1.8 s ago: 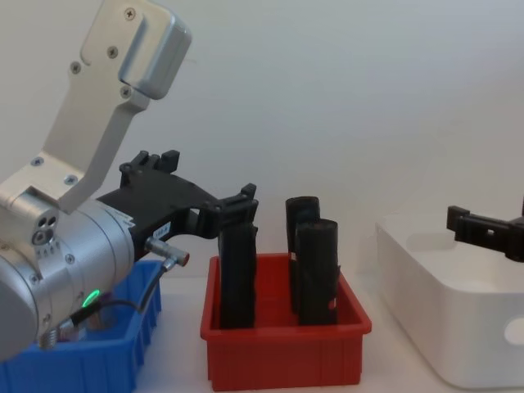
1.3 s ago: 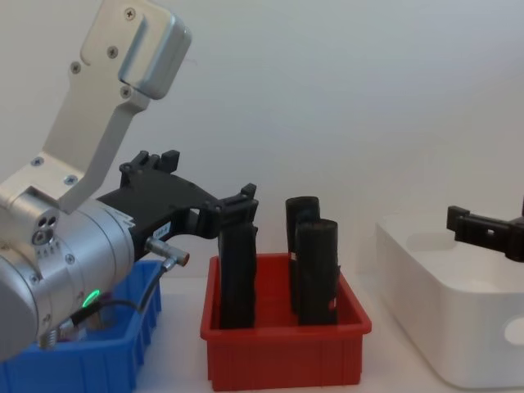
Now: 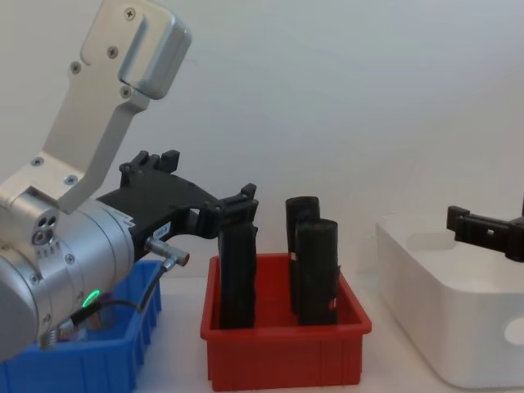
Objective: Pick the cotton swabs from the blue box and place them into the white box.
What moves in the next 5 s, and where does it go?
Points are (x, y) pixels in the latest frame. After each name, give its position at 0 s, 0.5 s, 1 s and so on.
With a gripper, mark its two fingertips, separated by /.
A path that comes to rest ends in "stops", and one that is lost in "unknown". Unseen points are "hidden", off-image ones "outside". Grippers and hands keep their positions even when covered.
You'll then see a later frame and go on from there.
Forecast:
left gripper: (172, 159)/(250, 192) (172, 159)/(250, 192) (153, 165)/(230, 195) (113, 179)/(189, 204) (74, 201)/(148, 222) (59, 229)/(130, 244) (44, 257)/(113, 266) (33, 278)/(99, 285) (25, 295)/(88, 301) (43, 301)/(84, 304) (43, 296)/(84, 298)

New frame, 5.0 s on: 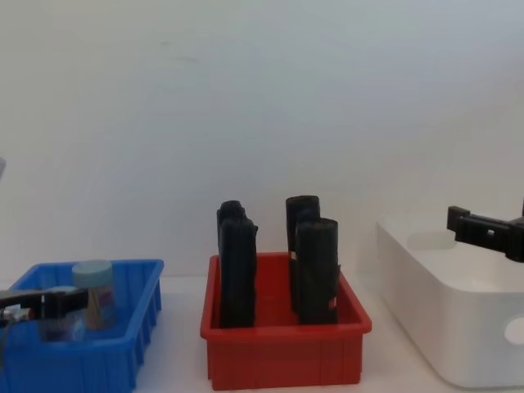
cotton swab jar with light blue lid: (63, 324) (93, 267) (134, 223) (184, 191) (235, 180) (256, 177) (264, 176) stops
left gripper: (43, 296)/(84, 298) (70, 233)/(115, 237) (112, 185)/(156, 189) (164, 148)/(206, 152) (217, 134)/(258, 138) (241, 130)/(281, 132) (249, 129)/(289, 130) stops
right gripper: (453, 218)/(522, 206) (453, 218)/(522, 206) (453, 218)/(522, 206) (453, 218)/(522, 206) (451, 218)/(522, 206) (429, 218)/(502, 203) (377, 217)/(447, 196) (303, 210)/(372, 184) (268, 201)/(332, 174) (251, 199)/(314, 172) (246, 204)/(309, 179)

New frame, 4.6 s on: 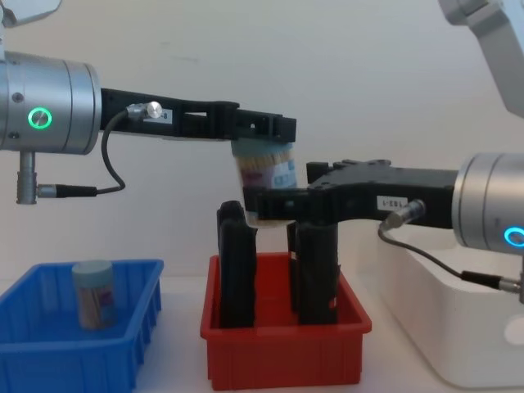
cotton swab jar with light blue lid: (265, 176) (265, 176) (264, 173) (263, 167) (273, 159) (319, 160) (388, 170) (443, 186) (470, 203) (456, 222) (485, 305)
left gripper: (251, 129)/(291, 130) (251, 129)/(291, 130) (250, 127)/(290, 129) (241, 127)/(293, 128) (228, 129)/(298, 129) stops
right gripper: (249, 199)/(312, 173) (245, 205)/(308, 180) (247, 200)/(299, 180) (247, 193)/(292, 175) (257, 185)/(301, 167) (301, 186)/(346, 169) (371, 194)/(416, 179) (426, 208)/(471, 195) (452, 223)/(496, 212) (440, 242)/(483, 231) (432, 259)/(488, 246)

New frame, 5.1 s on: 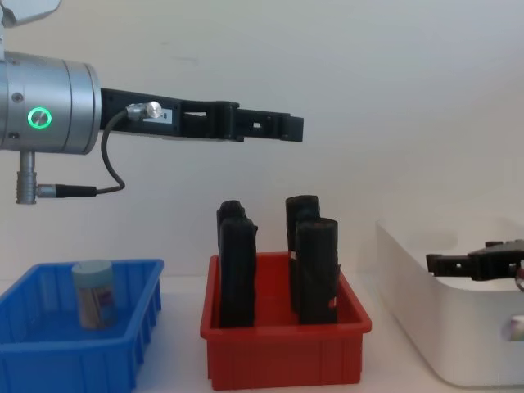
cotton swab jar with light blue lid: (492, 325) (502, 327) (507, 327) (511, 328) stops
left gripper: (228, 129)/(298, 129) (228, 129)/(298, 129) (228, 129)/(298, 130) (221, 148)/(289, 156) (206, 163)/(276, 179) (191, 173)/(264, 197) (184, 175)/(259, 200) stops
right gripper: (431, 263)/(490, 249) (431, 236)/(492, 222) (437, 208)/(499, 195) (441, 207)/(507, 194) (447, 213)/(516, 200) (452, 217)/(522, 205) (453, 218)/(522, 206) (452, 218)/(522, 206) (436, 225)/(508, 212) (398, 239)/(462, 223) (352, 251)/(410, 233)

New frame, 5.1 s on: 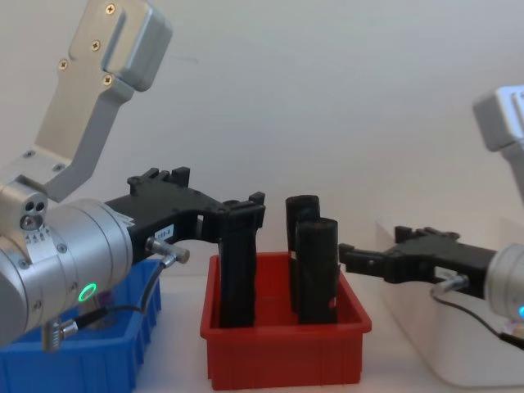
black bag roll with red label: (317, 284) (317, 284) (317, 284) (317, 284) (317, 284) (317, 284) (318, 278) (331, 244) (381, 180) (455, 176) (501, 290)
right gripper: (343, 253)/(400, 235) (332, 253)/(388, 235) (321, 254)/(376, 234) (313, 251)/(366, 232) (301, 254)/(352, 235) (300, 255)/(334, 236) (301, 248)/(332, 229) (315, 202)/(349, 193) (369, 132)/(408, 129) (442, 104)/(483, 103) (480, 122)/(522, 120)

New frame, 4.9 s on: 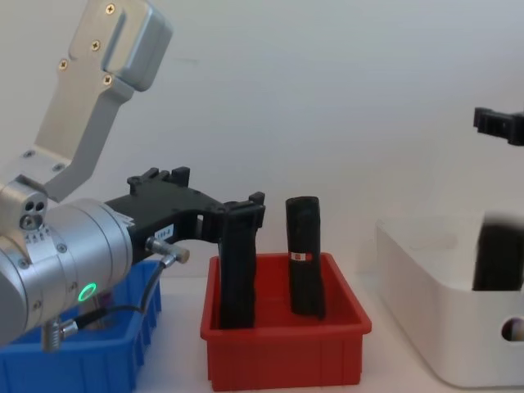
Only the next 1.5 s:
black bag roll with red label: (497, 282) (518, 319) (521, 320) (522, 321)
right gripper: (479, 119)/(522, 118) (486, 133)/(522, 129) (476, 159)/(522, 153) (466, 184)/(522, 176)

